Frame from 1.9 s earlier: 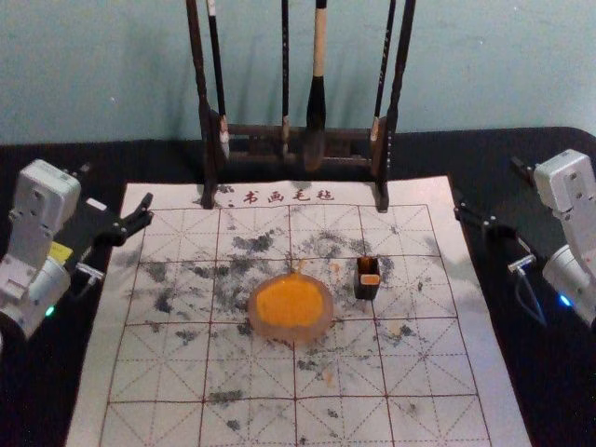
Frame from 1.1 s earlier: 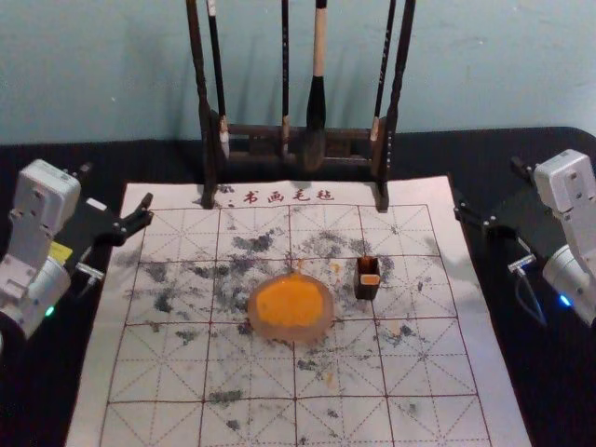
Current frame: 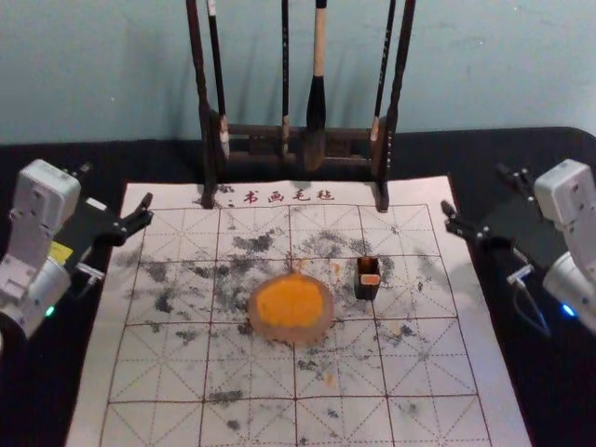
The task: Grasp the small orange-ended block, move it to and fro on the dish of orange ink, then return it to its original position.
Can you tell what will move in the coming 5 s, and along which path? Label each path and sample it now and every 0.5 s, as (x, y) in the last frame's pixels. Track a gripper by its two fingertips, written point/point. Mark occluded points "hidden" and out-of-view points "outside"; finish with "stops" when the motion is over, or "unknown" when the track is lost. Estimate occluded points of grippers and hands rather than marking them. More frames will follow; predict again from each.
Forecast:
robot's right gripper: (445, 202)/(496, 167) (406, 282)/(438, 226) (380, 315)/(395, 251) (360, 302)/(372, 240) (356, 302)/(367, 241) (355, 309)/(364, 247) (357, 310)/(366, 249) (356, 309)/(365, 248) (356, 301)/(363, 256) (360, 285)/(362, 272) (361, 283)/(363, 273)

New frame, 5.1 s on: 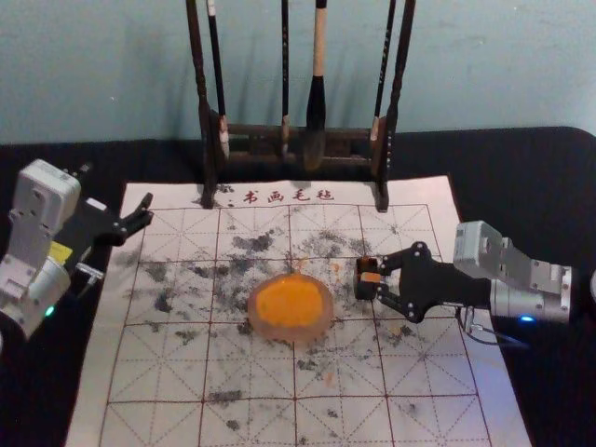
small orange-ended block: (369, 277) (372, 254) (373, 220) (336, 230) (308, 249) (293, 269) (291, 277) (298, 276) (303, 278) (297, 285) (286, 286)
robot's right gripper: (361, 280)/(362, 270) (367, 248)/(369, 238) (368, 212)/(372, 204) (334, 211)/(339, 204) (296, 240)/(300, 234) (282, 259)/(286, 253) (279, 266)/(283, 259) (289, 262)/(293, 256) (295, 267)/(299, 260) (289, 274)/(293, 268) (274, 278)/(277, 271)

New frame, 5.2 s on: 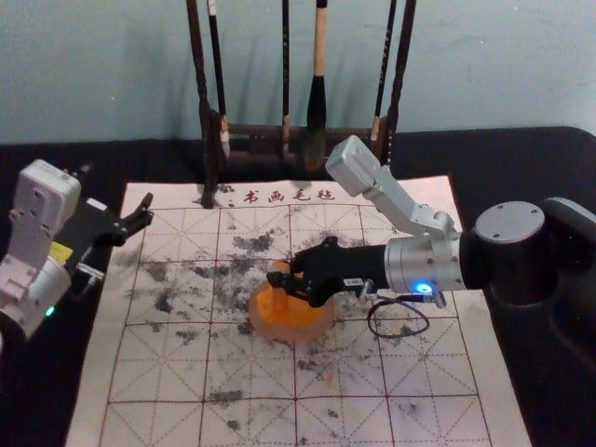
small orange-ended block: (280, 285) (288, 272) (294, 280) (300, 289) (286, 293) (282, 279) (298, 276) (300, 286) (296, 297) (282, 295) (286, 278)
robot's right gripper: (270, 273)/(273, 267) (278, 260)/(282, 254) (295, 265)/(298, 258) (293, 278)/(297, 271) (276, 284)/(279, 277) (268, 268)/(272, 262) (289, 263)/(293, 256) (298, 279)/(301, 272) (285, 288)/(288, 281) (270, 284)/(273, 277) (276, 265)/(279, 259)

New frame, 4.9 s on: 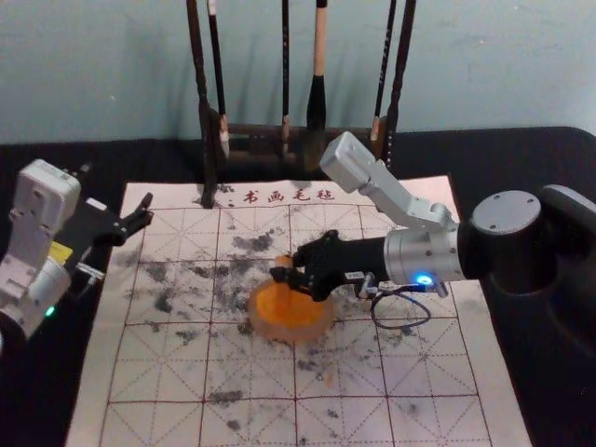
small orange-ended block: (283, 280) (292, 275) (294, 265) (317, 245) (354, 228) (380, 237) (377, 249) (374, 251) (371, 254) (367, 260) (367, 261)
robot's right gripper: (274, 268)/(277, 261) (281, 264)/(285, 257) (281, 255)/(285, 249) (298, 231)/(302, 224) (349, 211)/(355, 205) (373, 221)/(379, 216) (370, 232)/(376, 227) (366, 234)/(372, 229) (363, 237)/(369, 232) (357, 245)/(363, 240) (358, 248)/(364, 243)

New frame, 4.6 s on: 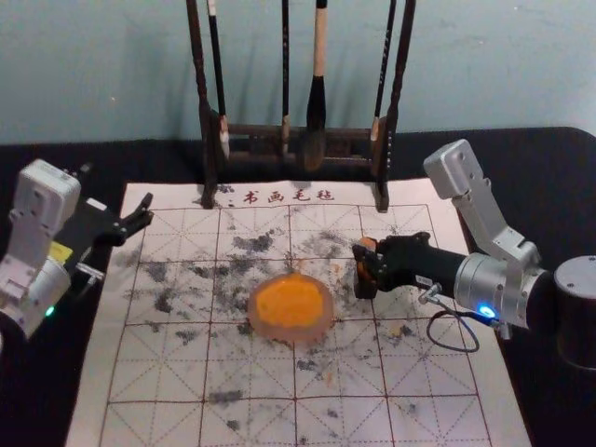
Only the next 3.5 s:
robot's right gripper: (357, 246)/(363, 241) (358, 248)/(364, 242) (353, 249)/(366, 239) (343, 257)/(374, 231) (339, 237)/(381, 203) (400, 183)/(456, 155) (403, 227)/(458, 204) (404, 225)/(458, 202)

